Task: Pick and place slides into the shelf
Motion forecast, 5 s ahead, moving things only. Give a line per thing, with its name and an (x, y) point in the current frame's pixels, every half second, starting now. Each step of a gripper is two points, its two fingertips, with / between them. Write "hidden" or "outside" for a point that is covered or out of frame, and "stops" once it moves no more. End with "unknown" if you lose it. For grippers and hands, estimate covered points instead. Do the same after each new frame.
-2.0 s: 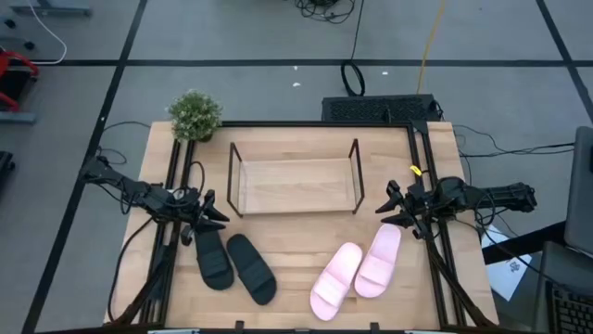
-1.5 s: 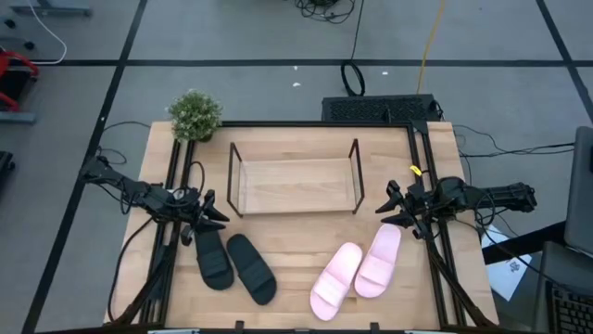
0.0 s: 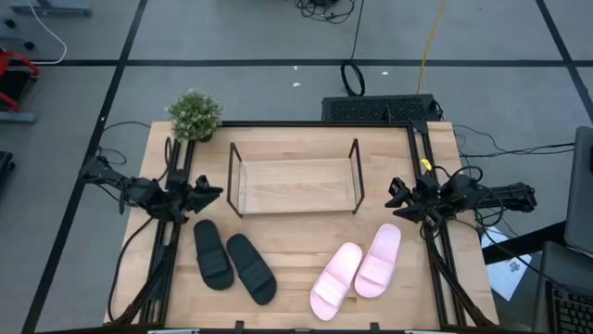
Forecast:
robot's left gripper: (223, 191)/(220, 195) (222, 191)/(219, 195) (215, 202)/(209, 207) (217, 215)/(213, 222) (228, 282)/(225, 292) (242, 291)/(243, 301) (257, 295)/(259, 304) (260, 298)/(262, 306) (240, 292)/(243, 300) (215, 291)/(219, 298) (214, 283)/(219, 289)
robot's right gripper: (392, 214)/(385, 207) (396, 212)/(389, 205) (411, 222)/(403, 214) (405, 259)/(395, 250) (364, 303)/(356, 291) (321, 308)/(318, 297) (317, 311)/(313, 301) (317, 311)/(313, 300) (313, 298)/(311, 288) stops

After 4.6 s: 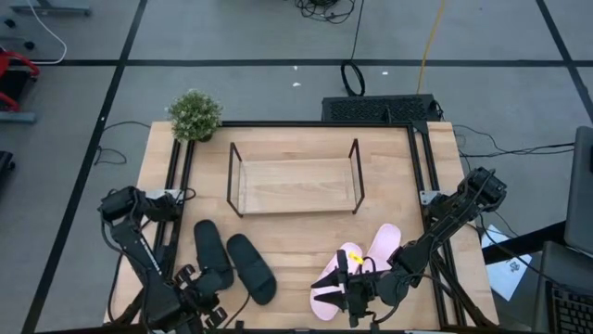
robot's left gripper: (212, 289)/(217, 296) (215, 282)/(219, 289) (213, 287)/(218, 294) (213, 278)/(218, 284) (213, 277)/(219, 284) (216, 279)/(225, 292) (211, 276)/(218, 286) (209, 278)/(216, 286) (213, 273)/(219, 282) stops

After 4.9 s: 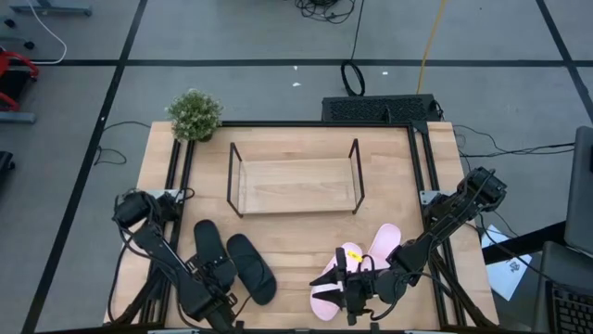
robot's left gripper: (213, 271)/(219, 280) (209, 265)/(216, 273) (212, 265)/(214, 268) (216, 271)/(216, 272) (215, 268)/(215, 269) (214, 267)/(215, 267) (212, 266)/(212, 266) stops

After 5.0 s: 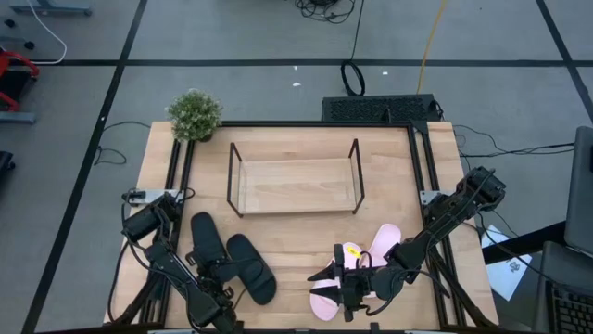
robot's left gripper: (212, 261)/(212, 261) (210, 261)/(210, 261) (213, 265)/(213, 265) (213, 265)/(213, 265) (209, 266)/(210, 268) (206, 262)/(213, 272) (206, 259)/(212, 268) (203, 254)/(209, 263) (203, 251)/(209, 259) (203, 249)/(204, 250) (208, 258)/(208, 258)

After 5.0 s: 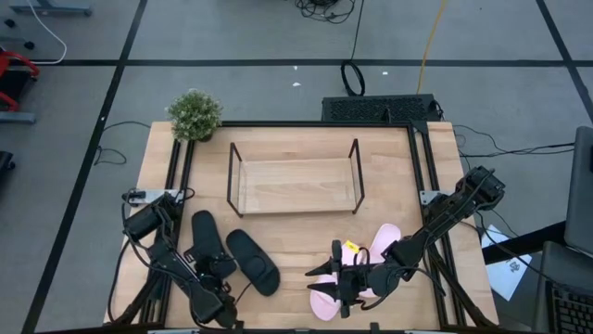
black slide sandal: (209, 245) (211, 255) (215, 263) (218, 269) (219, 269) (216, 261) (213, 261) (210, 262) (207, 262) (203, 255) (204, 253)
robot's left gripper: (208, 259)/(208, 259) (210, 269)/(210, 269) (212, 277)/(212, 277) (214, 279)/(214, 279) (215, 279)/(215, 279) (208, 269)/(208, 269) (203, 255)/(203, 255) (203, 252)/(203, 252) (198, 265)/(198, 265) stops
robot's right gripper: (307, 286)/(306, 275) (307, 285)/(306, 275) (303, 278)/(302, 267) (301, 273)/(300, 262) (294, 258)/(294, 248) (295, 260)/(295, 250) (295, 259)/(295, 249) (293, 255)/(293, 245) (293, 255)/(293, 244) (292, 252)/(293, 242) (290, 246)/(291, 236)

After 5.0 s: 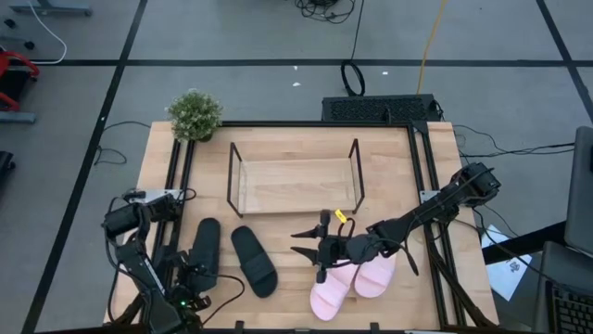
black slide sandal: (204, 253) (205, 253) (210, 251) (208, 253) (207, 251) (205, 247) (203, 242) (211, 240) (216, 244) (219, 249) (249, 250)
robot's left gripper: (199, 265)/(199, 265) (201, 264)/(201, 264) (204, 261)/(204, 261) (200, 263)/(200, 263) (197, 264)/(197, 264) (183, 259)/(183, 259) (196, 253)/(196, 253) (205, 249)/(205, 249) (204, 249)/(204, 249) (205, 250)/(205, 250) (227, 247)/(227, 247)
robot's right gripper: (290, 246)/(291, 236) (289, 242)/(290, 232) (289, 241)/(290, 231) (289, 241)/(290, 231) (289, 241)/(290, 231) (288, 238)/(290, 228) (287, 235)/(289, 225) (287, 235)/(289, 225) (287, 234)/(289, 224) (286, 228)/(288, 218) (285, 224)/(287, 214)

